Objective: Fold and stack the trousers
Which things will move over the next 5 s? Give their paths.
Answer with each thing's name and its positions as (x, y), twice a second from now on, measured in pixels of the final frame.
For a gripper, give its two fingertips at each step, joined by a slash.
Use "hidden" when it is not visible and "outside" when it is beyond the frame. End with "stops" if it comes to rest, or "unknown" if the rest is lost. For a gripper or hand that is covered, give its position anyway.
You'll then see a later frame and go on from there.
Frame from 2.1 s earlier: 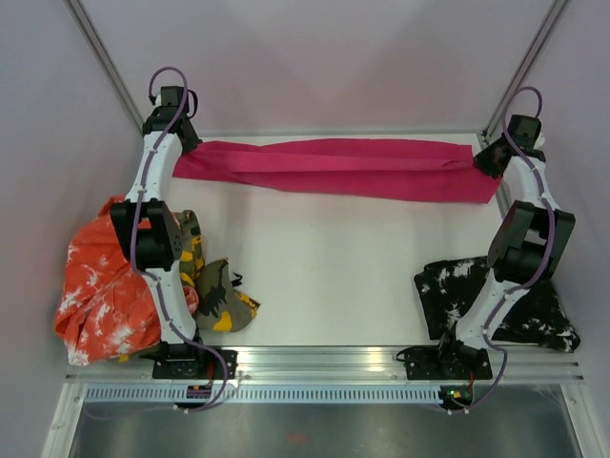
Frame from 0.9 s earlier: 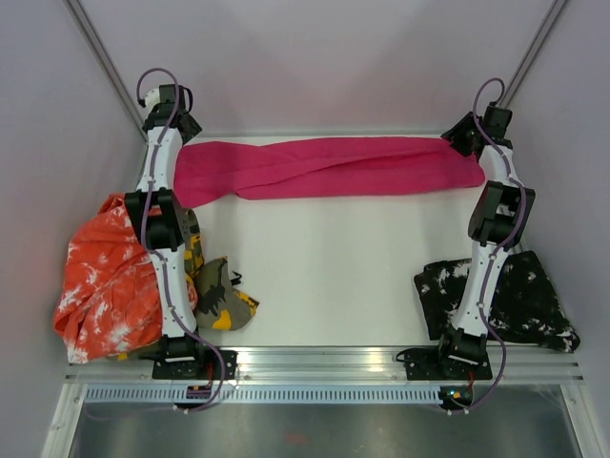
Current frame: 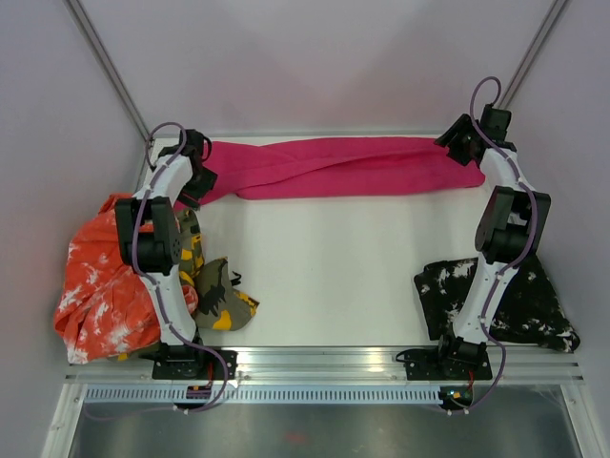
robot's left gripper: (198, 209)/(210, 191) (209, 206)/(216, 190) (213, 193)/(213, 193) (200, 178)/(200, 178) (196, 133)/(196, 133) (199, 143)/(199, 143) (194, 131)/(194, 131) (184, 123)/(191, 110) (178, 145)/(194, 127) (183, 192)/(197, 176) (182, 200)/(194, 182)
robot's right gripper: (436, 142)/(448, 153) (436, 144)/(447, 155) (436, 146)/(447, 157) (436, 147)/(447, 157) (433, 151)/(444, 162) (432, 153)/(443, 163) (432, 153)/(443, 162) (431, 152)/(443, 160) (440, 151)/(460, 163) (447, 184)/(463, 197) (466, 188)/(467, 188)

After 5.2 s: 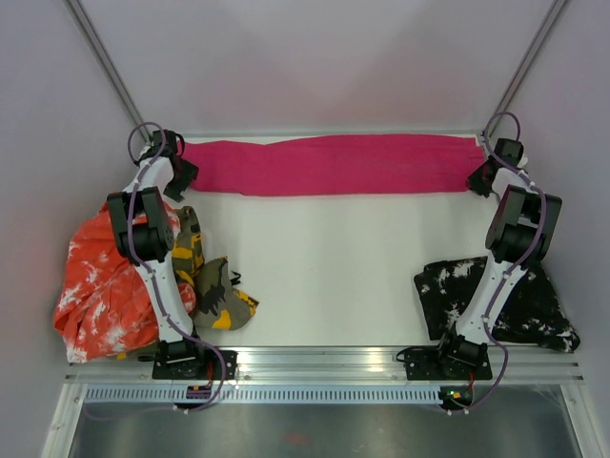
pink trousers: (333, 165) (334, 165) (331, 164) (327, 163) (323, 162) (319, 161) (316, 160) (314, 160) (313, 159) (312, 159) (315, 155)
robot's left gripper: (183, 198)/(194, 180) (192, 183)/(195, 176) (189, 171)/(189, 171) (223, 111)/(223, 111) (191, 112)/(191, 112) (177, 139)/(177, 139) (169, 176)/(178, 156) (168, 171)/(177, 148) (178, 160)/(178, 160) (172, 146)/(172, 146) (230, 85)/(230, 85)
robot's right gripper: (470, 186)/(471, 187) (450, 167)/(465, 181) (429, 158)/(445, 169) (423, 166)/(439, 178) (421, 171)/(437, 182) (419, 175)/(434, 187) (415, 177)/(431, 188) (413, 179)/(429, 190) (413, 182)/(429, 193) (409, 183)/(425, 194) (405, 179)/(421, 189)

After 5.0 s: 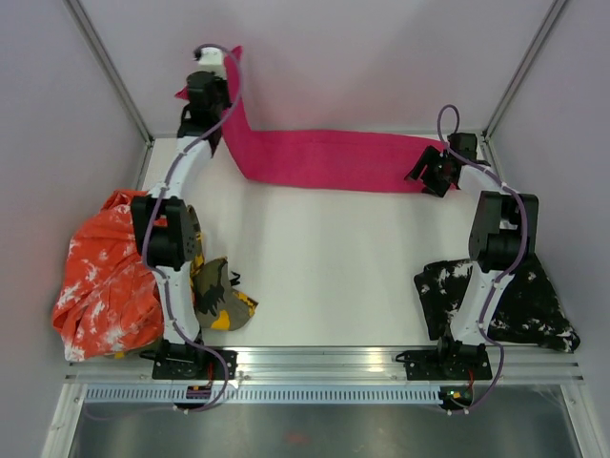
pink trousers: (314, 155) (346, 157) (351, 160) stops
robot's left gripper: (221, 86)/(221, 86) (302, 125)/(302, 125) (290, 146)/(290, 146) (300, 160)/(326, 164) (295, 142)/(322, 147) (311, 154)/(318, 156) (316, 161)/(316, 161) (320, 165)/(335, 173) (293, 157)/(316, 156) (284, 149)/(298, 143) (289, 154)/(307, 151)
robot's right gripper: (406, 179)/(421, 190) (404, 174)/(419, 185) (351, 134)/(361, 149) (340, 139)/(349, 156) (363, 124)/(374, 140) (328, 142)/(340, 155) (326, 147)/(326, 147) (336, 129)/(336, 129) (348, 139)/(363, 147) (319, 163)/(319, 163) (335, 198)/(335, 198)

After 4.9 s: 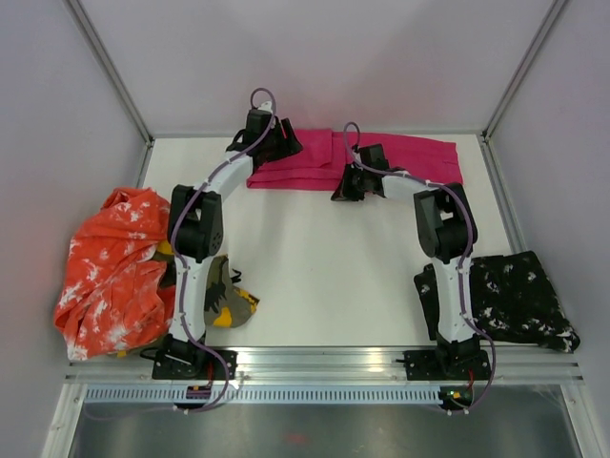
robot's left gripper: (286, 154)/(303, 148) (310, 160)/(329, 162) (313, 155)/(331, 160) (321, 160)/(331, 164) (326, 160)/(326, 160) (323, 152)/(323, 152) (341, 178)/(341, 178) (322, 174)/(346, 176) (238, 144)/(258, 132) (249, 171)/(266, 159) (259, 169)/(259, 169)
robot's right gripper: (333, 199)/(333, 199) (342, 167)/(342, 167) (407, 118)/(412, 120) (422, 120)/(427, 123) (421, 125)/(426, 127) (418, 141)/(422, 143) (415, 154)/(418, 156) (394, 163)/(398, 164) (333, 165)/(333, 165) (335, 174)/(335, 174) (344, 142)/(354, 143)

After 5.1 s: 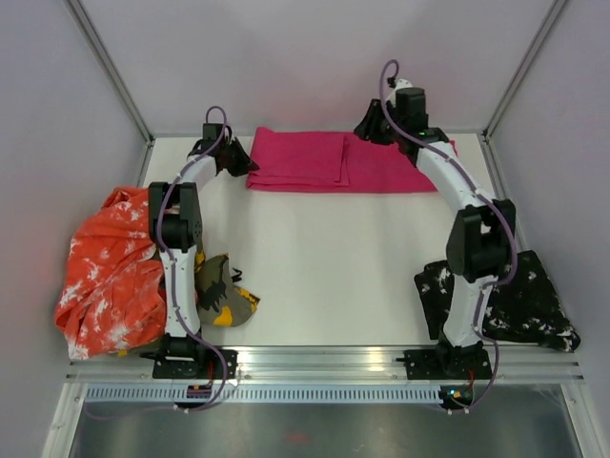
pink trousers: (353, 162) (291, 158) (305, 157) (327, 157) (342, 156) (345, 154) (344, 156) (347, 157) (351, 158) stops
robot's left gripper: (256, 169)/(256, 169) (208, 139)/(208, 139) (264, 105)/(264, 105) (339, 128)/(339, 128) (357, 117)/(357, 117) (367, 121)/(367, 121) (368, 130)/(368, 130) (376, 146)/(376, 146) (383, 152)/(383, 152) (381, 163)/(405, 164) (309, 135)/(335, 129)
robot's right gripper: (355, 133)/(365, 135) (396, 177)/(404, 180) (409, 181)/(415, 184) (439, 173)/(444, 177) (423, 168)/(428, 172) (372, 119)/(383, 135) (361, 118)/(369, 136) (365, 120)/(365, 120) (374, 125)/(374, 125) (396, 132)/(412, 142) (395, 130)/(412, 140)

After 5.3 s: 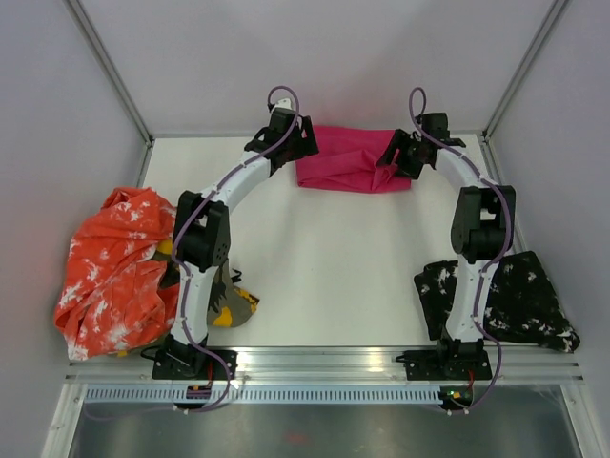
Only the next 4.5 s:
pink trousers: (354, 159) (354, 159) (363, 166) (369, 169) (370, 169) (370, 170) (371, 173) (375, 175) (369, 183) (336, 194)
robot's left gripper: (292, 154)/(317, 147) (300, 170)/(320, 166) (301, 179)/(317, 176) (314, 158)/(329, 156) (346, 192)/(350, 192) (334, 206)/(338, 206) (312, 161)/(330, 154) (323, 195)/(335, 191) (328, 202)/(328, 202) (279, 208)/(279, 208)
robot's right gripper: (377, 165)/(394, 174) (385, 175)/(385, 175) (404, 198)/(404, 198) (408, 198)/(414, 200) (407, 153)/(411, 154) (372, 188)/(372, 188) (378, 201)/(378, 201) (398, 168)/(411, 172) (410, 180)/(427, 187) (379, 217)/(390, 221)

